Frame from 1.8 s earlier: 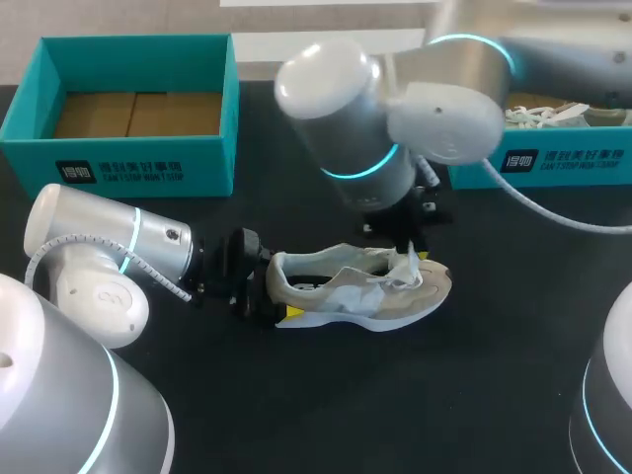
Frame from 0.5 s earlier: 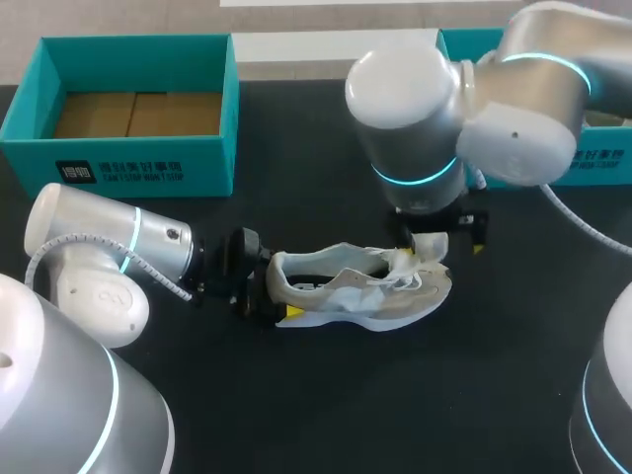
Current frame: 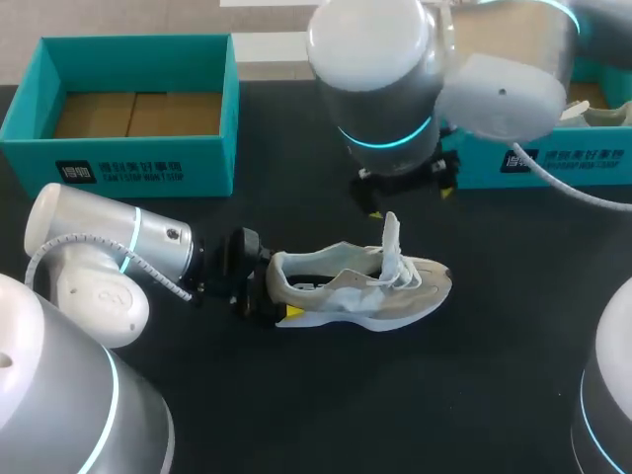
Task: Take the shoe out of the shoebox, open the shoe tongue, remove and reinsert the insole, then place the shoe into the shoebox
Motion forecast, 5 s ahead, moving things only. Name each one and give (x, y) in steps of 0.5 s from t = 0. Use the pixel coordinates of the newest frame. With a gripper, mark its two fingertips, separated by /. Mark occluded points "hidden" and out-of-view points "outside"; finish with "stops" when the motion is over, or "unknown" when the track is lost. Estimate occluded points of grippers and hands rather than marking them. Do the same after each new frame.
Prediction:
black insole: (354, 286) (354, 286) (354, 286) (354, 286) (354, 286) (354, 286) (354, 286) (354, 286) (354, 285) (354, 275) (350, 262)
robot's right gripper: (386, 217)/(441, 200) (348, 202)/(376, 178) (337, 218)/(337, 217) (332, 215)/(332, 215) (321, 256)/(321, 256) (324, 284)/(324, 284) (332, 287)/(333, 280) (334, 296)/(337, 280) (337, 295)/(337, 294) (347, 267)/(347, 266) (351, 250)/(351, 249)

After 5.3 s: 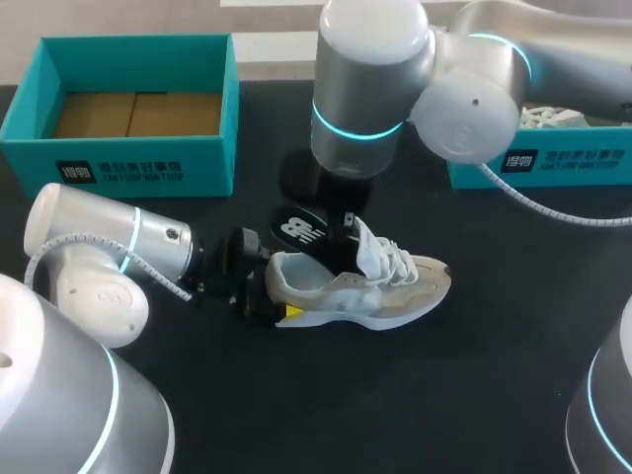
black insole: (344, 258) (334, 256) (333, 255) (333, 255) (333, 255) (333, 255) (333, 254) (330, 250) (318, 231) (309, 215) (284, 187)
robot's right gripper: (336, 242)/(337, 241) (318, 236)/(318, 235) (315, 249)/(318, 223) (303, 249)/(308, 215) (315, 239)/(311, 219) (305, 237)/(301, 224) (296, 246)/(293, 240) (295, 244)/(294, 244) (275, 200)/(275, 200) (276, 199)/(276, 198) (249, 157)/(250, 157)

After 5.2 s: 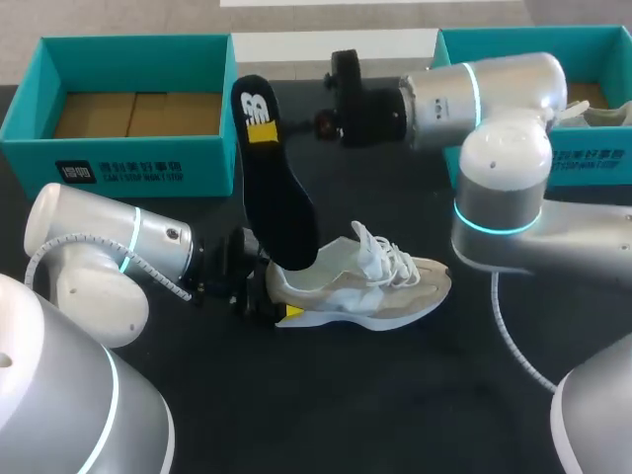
black insole: (275, 176) (303, 168) (318, 166) (341, 166) (376, 175) (382, 196) (378, 205) (373, 210) (376, 210) (378, 203) (377, 201)
robot's right gripper: (248, 140)/(248, 140) (276, 126)/(276, 126) (292, 125)/(292, 125) (306, 114)/(306, 114) (348, 123)/(348, 123) (355, 141)/(355, 142) (346, 146)/(346, 147) (344, 152)/(344, 153) (347, 151)/(347, 152) (349, 149)/(349, 150) (346, 143)/(346, 144)

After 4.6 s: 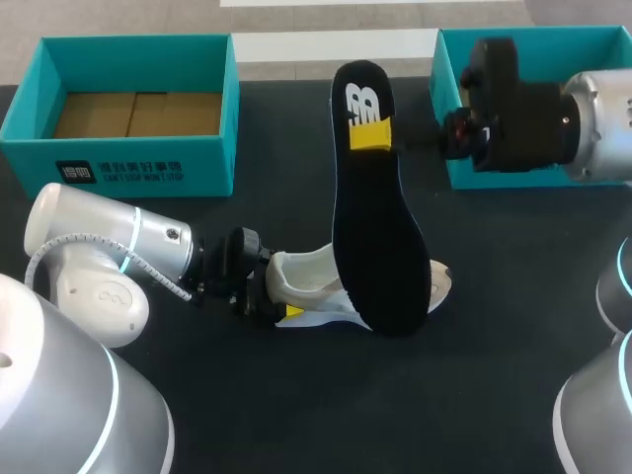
robot's left gripper: (298, 277)/(300, 314) (296, 276)/(299, 318) (289, 271)/(292, 315) (286, 264)/(288, 308) (283, 256)/(282, 301) (279, 248)/(281, 293) (281, 251)/(281, 296) (284, 247)/(286, 292) (293, 241)/(297, 285) (319, 229)/(325, 265) (339, 248)/(343, 268)

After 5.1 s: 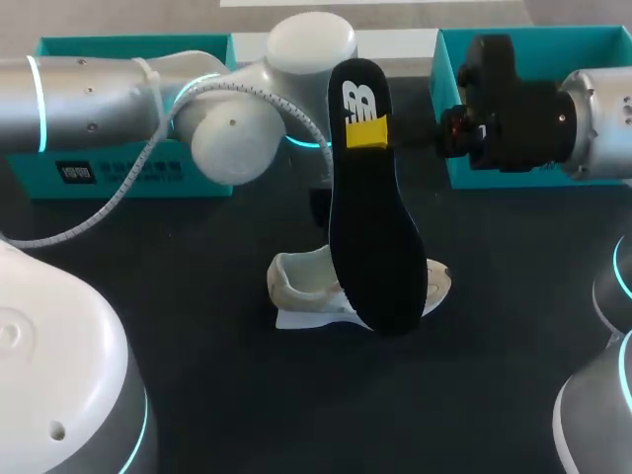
white and beige sneaker: (359, 286) (359, 286) (354, 283) (333, 274) (320, 268) (315, 249) (328, 267) (332, 282) stops
robot's left gripper: (339, 250)/(343, 270) (343, 268)/(343, 270) (340, 265)/(339, 266) (327, 252)/(325, 252) (324, 254)/(321, 254) (330, 237)/(328, 236) (341, 252)/(339, 250) (342, 266)/(340, 265) (351, 276)/(340, 271) (379, 240)/(336, 230) (385, 189)/(333, 186)

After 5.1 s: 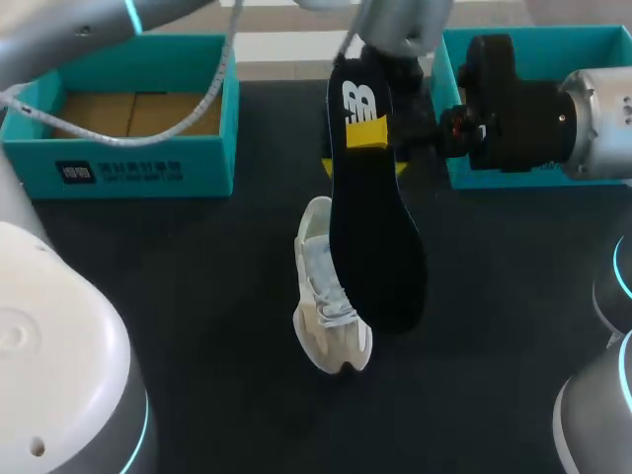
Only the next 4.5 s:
black insole: (375, 200) (375, 200) (383, 192) (401, 170) (437, 144) (433, 136) (430, 136) (423, 136) (401, 137) (375, 135)
robot's left gripper: (385, 180)/(331, 178) (370, 147)/(310, 151) (368, 143)/(310, 157) (365, 130)/(310, 151) (351, 118)/(304, 148) (344, 112)/(311, 154) (339, 113)/(314, 158) (333, 118)/(318, 165) (341, 115)/(334, 162) (370, 114)/(365, 147)
robot's right gripper: (346, 143)/(345, 144) (346, 143)/(345, 144) (346, 143)/(345, 144) (381, 105)/(381, 106) (422, 78)/(422, 80) (425, 70)/(425, 72) (428, 74)/(429, 76) (426, 79)/(426, 81) (389, 87)/(389, 89) (369, 83)/(369, 85)

